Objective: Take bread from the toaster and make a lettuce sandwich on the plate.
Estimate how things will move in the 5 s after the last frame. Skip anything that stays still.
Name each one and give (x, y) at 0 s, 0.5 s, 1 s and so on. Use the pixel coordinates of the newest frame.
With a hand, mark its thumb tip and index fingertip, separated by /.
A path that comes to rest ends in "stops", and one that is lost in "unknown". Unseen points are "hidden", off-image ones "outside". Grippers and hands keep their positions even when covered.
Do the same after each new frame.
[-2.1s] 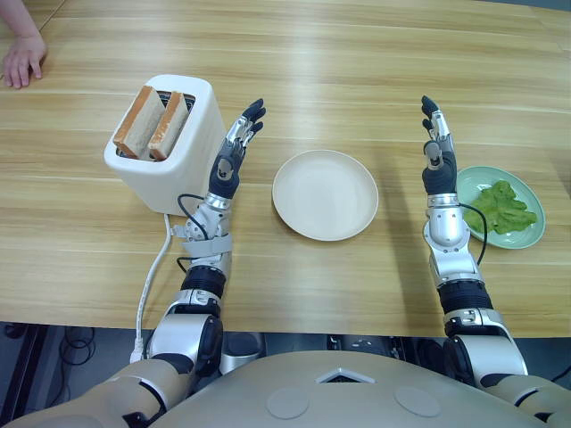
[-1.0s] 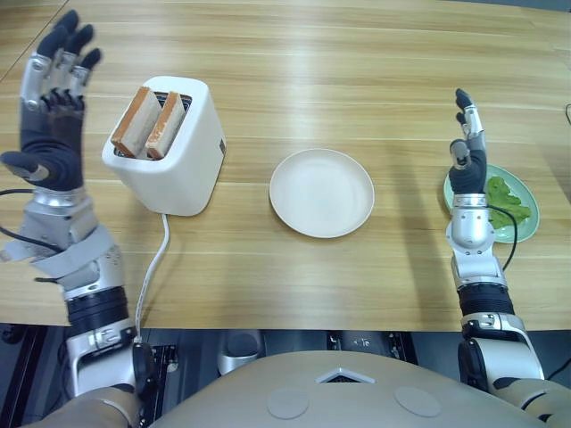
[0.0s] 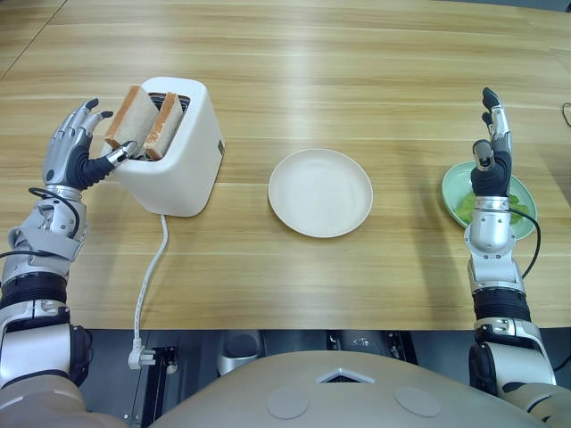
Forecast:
bread slice: (137, 126) (123, 112) (108, 99) (156, 97) (215, 106) (300, 156) (318, 195) (320, 204) (322, 213) (323, 220) (321, 220)
beige plate: (321, 193) (321, 193) (321, 193) (321, 193) (321, 193) (321, 193) (322, 197) (324, 204) (325, 212) (327, 218) (327, 218)
green plate: (490, 201) (490, 201) (490, 201) (490, 201) (490, 200) (492, 198) (494, 199) (495, 200) (496, 201) (498, 202) (501, 202)
left robot hand: (135, 144)/(112, 114) (110, 123)/(87, 99) (85, 101)/(62, 83) (127, 80)/(103, 64) (187, 74)/(163, 60) (295, 128)/(285, 116) (321, 172)/(315, 159) (322, 179)/(321, 162) (322, 187)/(326, 166) stops
right robot hand: (480, 142)/(485, 88) (477, 147)/(494, 103) (474, 152)/(502, 118) (475, 185)/(508, 157) (476, 212)/(509, 190) (476, 215)/(494, 197) (478, 217)/(493, 197) (479, 216)/(503, 195) (480, 216)/(512, 193) (482, 216)/(519, 192) (490, 220)/(518, 195)

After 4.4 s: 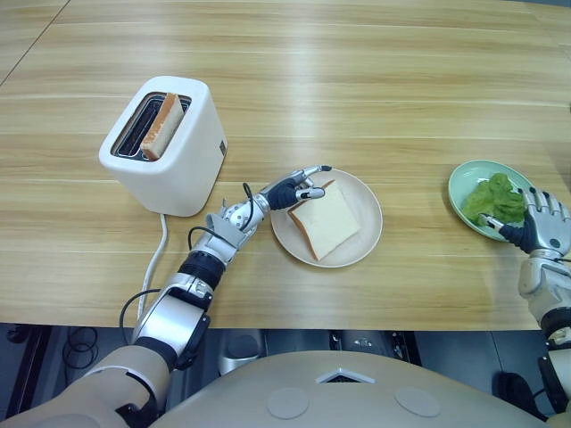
green lettuce leaf: (494, 201) (500, 202) (507, 204) (512, 197) (515, 177) (396, 182) (342, 200) (325, 200) (318, 201) stops
left robot hand: (323, 193)/(331, 169) (321, 190)/(330, 165) (320, 187)/(328, 161) (310, 181)/(321, 153) (288, 170)/(306, 138) (192, 150)/(223, 71) (128, 143)/(122, 21) (136, 141)/(116, 70) (145, 142)/(122, 98) (155, 144)/(136, 114) (158, 139)/(143, 120)
right robot hand: (481, 216)/(519, 191) (489, 219)/(518, 195) (497, 223)/(517, 198) (503, 215)/(518, 192) (506, 192)/(523, 171) (399, 203)/(405, 176) (348, 217)/(344, 194) (328, 229)/(324, 190) (319, 236)/(317, 187) (319, 239)/(316, 186) (319, 241)/(316, 185)

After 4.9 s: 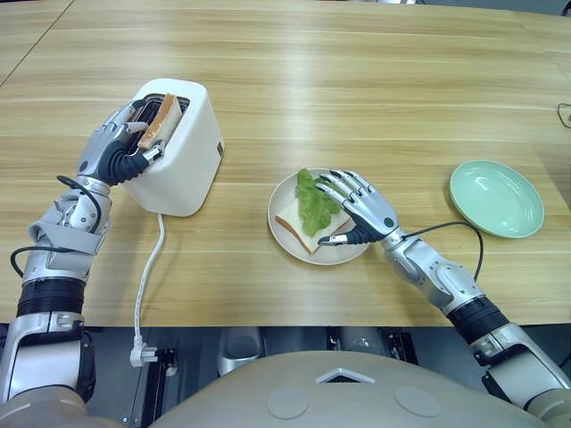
bread slice: (163, 128) (154, 105) (145, 82) (200, 90) (285, 152) (306, 182) (312, 196) (314, 204) (315, 208) (313, 212) (319, 211)
left robot hand: (162, 145)/(147, 126) (140, 113)/(125, 97) (118, 80)/(103, 67) (165, 78)/(156, 65) (260, 134)/(255, 123) (284, 168)/(279, 159) (294, 182)/(288, 174) (299, 190)/(291, 180) (303, 193)/(292, 182) (266, 158)/(259, 111) (285, 195)/(296, 171)
right robot hand: (319, 242)/(316, 185) (319, 240)/(317, 183) (319, 238)/(317, 181) (342, 217)/(350, 159) (400, 187)/(423, 123) (377, 207)/(388, 141) (338, 247)/(331, 183) (322, 268)/(308, 211) (320, 275)/(306, 226) (322, 276)/(308, 228) (361, 242)/(342, 193)

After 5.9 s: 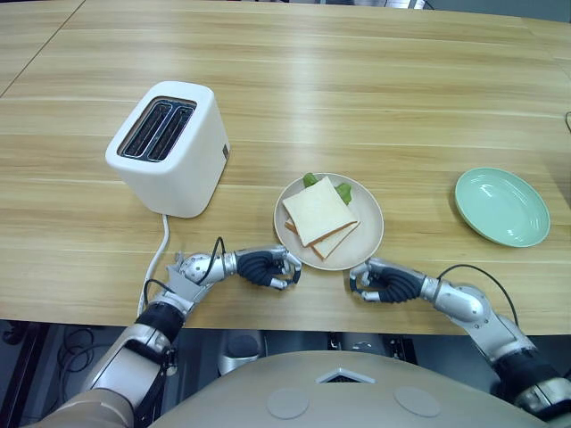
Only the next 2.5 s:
bread slice: (322, 226) (315, 192) (311, 174) stops
bread slice: (320, 211) (309, 183) (305, 165) stops
green lettuce leaf: (326, 203) (309, 175) (304, 158) stops
beige plate: (328, 222) (316, 185) (312, 168) stops
left robot hand: (291, 284)/(295, 282) (281, 233)/(284, 228) (257, 177)/(267, 132) (241, 175)/(258, 120) (226, 173)/(249, 107) (213, 171)/(242, 97)
right robot hand: (359, 292)/(352, 287) (354, 235)/(351, 227) (348, 195)/(343, 184) (371, 187)/(358, 154) (393, 178)/(374, 124) (411, 171)/(386, 100)

